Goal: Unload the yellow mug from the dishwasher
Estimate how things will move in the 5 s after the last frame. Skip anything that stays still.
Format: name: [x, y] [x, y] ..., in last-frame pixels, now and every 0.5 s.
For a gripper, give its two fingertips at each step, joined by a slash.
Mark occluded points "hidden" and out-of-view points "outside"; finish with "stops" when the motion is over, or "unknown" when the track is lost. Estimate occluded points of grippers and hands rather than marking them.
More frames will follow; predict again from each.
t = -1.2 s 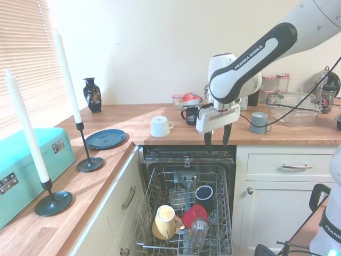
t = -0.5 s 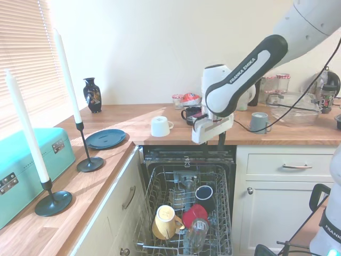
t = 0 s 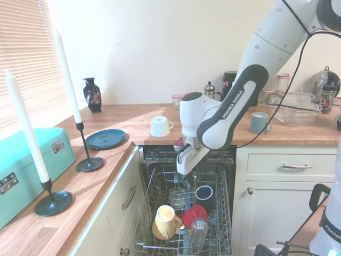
robot gripper: [189, 190]/[201, 178] [188, 204]/[194, 190] [189, 218]/[192, 202] [185, 228]/[186, 211] [182, 233]/[182, 216] [183, 233]/[181, 216] [181, 234]/[180, 217] [179, 234]/[178, 218] [178, 234]/[176, 219] [176, 233]/[175, 221] [175, 231]/[174, 224]

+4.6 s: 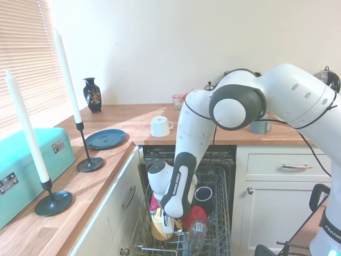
yellow mug: [164, 223] [164, 224] [162, 220] [158, 210] [150, 188] [138, 160] [148, 139] [163, 131] [178, 124] [184, 121] [184, 122]
robot gripper: [175, 233]/[175, 222] [175, 230]/[174, 225] [174, 226]/[173, 220] [172, 215]/[171, 210] [164, 193]/[165, 188] [150, 167]/[152, 163] [158, 146]/[160, 143] [172, 139]/[174, 136] [187, 131]/[189, 129] [192, 128]/[195, 126] [190, 129]/[196, 125]

